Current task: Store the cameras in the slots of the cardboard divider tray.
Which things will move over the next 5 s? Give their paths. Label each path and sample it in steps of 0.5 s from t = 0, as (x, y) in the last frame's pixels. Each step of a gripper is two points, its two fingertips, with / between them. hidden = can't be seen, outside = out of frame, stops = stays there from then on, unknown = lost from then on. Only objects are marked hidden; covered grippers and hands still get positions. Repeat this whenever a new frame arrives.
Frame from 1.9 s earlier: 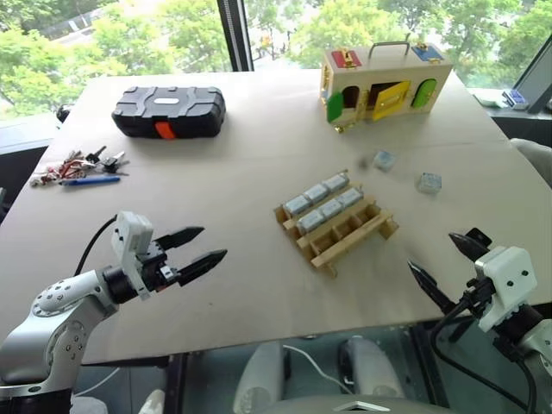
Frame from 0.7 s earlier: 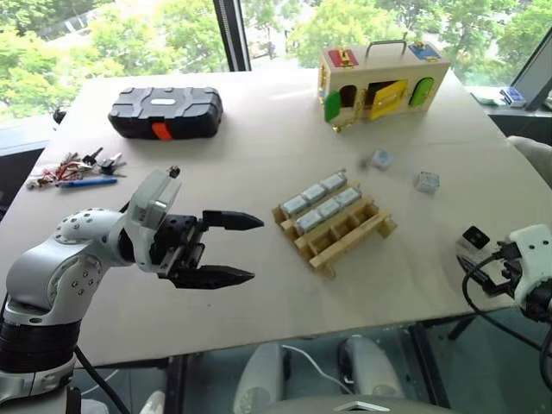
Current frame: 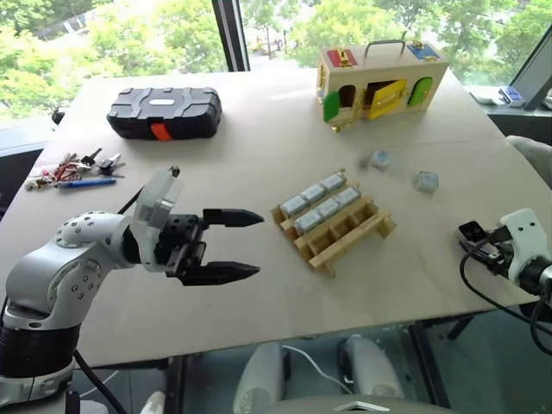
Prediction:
black-faced silver camera: (470, 235) (350, 178) (333, 180) (316, 183) (318, 200) (319, 214) (321, 228) (320, 230) (323, 235) stops
left gripper: (264, 220)/(260, 269) (284, 183)/(299, 190) (293, 182)/(305, 189) (302, 182)/(311, 188) (319, 197)/(326, 205) (322, 210)/(327, 221) (325, 223)/(328, 237) (325, 225)/(327, 238) (324, 228)/(328, 241) (283, 167)/(303, 182) (256, 164)/(269, 193)
right gripper: (459, 241)/(483, 230) (347, 193)/(354, 163) (346, 202)/(358, 165) (346, 210)/(362, 167) (378, 214)/(403, 168) (390, 229)/(416, 182) (403, 244)/(429, 196) (412, 257)/(431, 204) (424, 267)/(434, 208) (422, 231)/(445, 183) (420, 186)/(450, 175)

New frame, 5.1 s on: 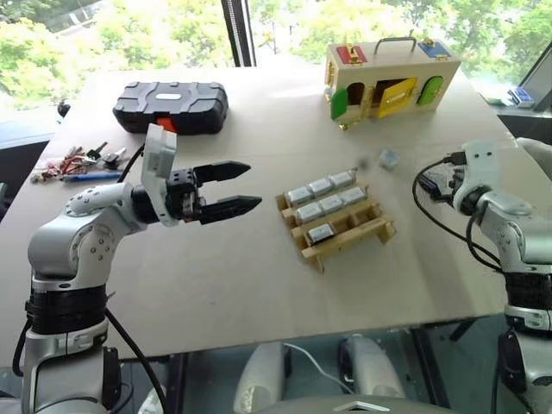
small silver camera: (435, 183) (427, 180) (418, 176) (414, 174) (362, 199) (343, 224) (338, 224) stops
small silver camera: (389, 160) (381, 158) (381, 158) (381, 158) (378, 157) (381, 157) (378, 157) (379, 157) (381, 158) (380, 157) (377, 156)
left gripper: (251, 166)/(262, 199) (258, 164)/(268, 204) (259, 158)/(271, 198) (263, 158)/(278, 193) (248, 192)/(256, 231) (222, 217)/(225, 262) (217, 223)/(224, 268) (215, 227)/(224, 272) (215, 229)/(225, 275) (215, 225)/(226, 270) (215, 217)/(227, 259)
right gripper: (419, 177)/(450, 174) (420, 173)/(442, 173) (409, 175)/(431, 168) (405, 176)/(424, 166) (353, 209)/(362, 190) (336, 232)/(336, 214) (333, 233)/(330, 214) (334, 232)/(330, 213) (337, 234)/(332, 213) (341, 222)/(339, 203) (349, 192)/(359, 179)

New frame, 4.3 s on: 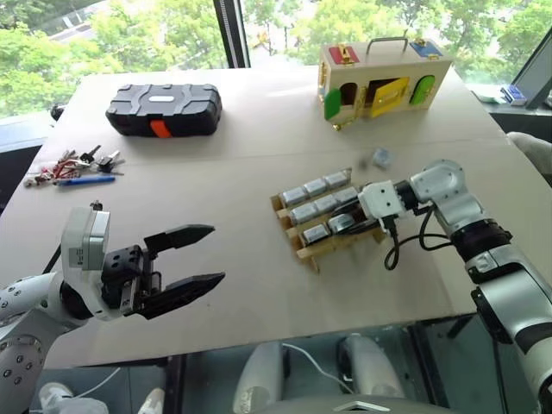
small silver camera: (381, 158) (378, 156) (375, 155) (373, 154) (371, 154) (371, 154) (319, 146) (287, 144) (289, 141) (320, 145) (375, 164)
left gripper: (215, 229)/(225, 274) (215, 220)/(227, 263) (215, 211)/(228, 253) (212, 204)/(227, 245) (186, 184)/(207, 222) (185, 179)/(205, 216) (249, 152)/(262, 170) (288, 138)/(296, 143) (292, 134)/(300, 138) (324, 138)/(331, 144) (379, 158)/(387, 166)
right gripper: (337, 235)/(331, 213) (346, 204)/(351, 188) (354, 174)/(371, 164) (358, 148)/(384, 145) (358, 154)/(382, 147) (361, 156)/(382, 148) (311, 159)/(321, 131) (279, 163)/(282, 124) (311, 181)/(321, 137) (368, 202)/(384, 151) (412, 213)/(432, 161)

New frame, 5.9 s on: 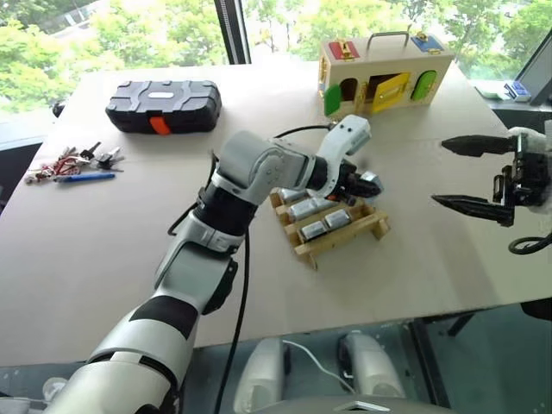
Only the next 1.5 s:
small silver camera: (370, 185) (361, 201) (359, 207) (358, 210)
left gripper: (374, 183)/(380, 191) (366, 195)/(376, 206) (363, 199)/(379, 213) (366, 179)/(386, 196)
right gripper: (431, 197)/(441, 143) (425, 210)/(434, 159) (422, 217)/(432, 167) (420, 224)/(430, 174)

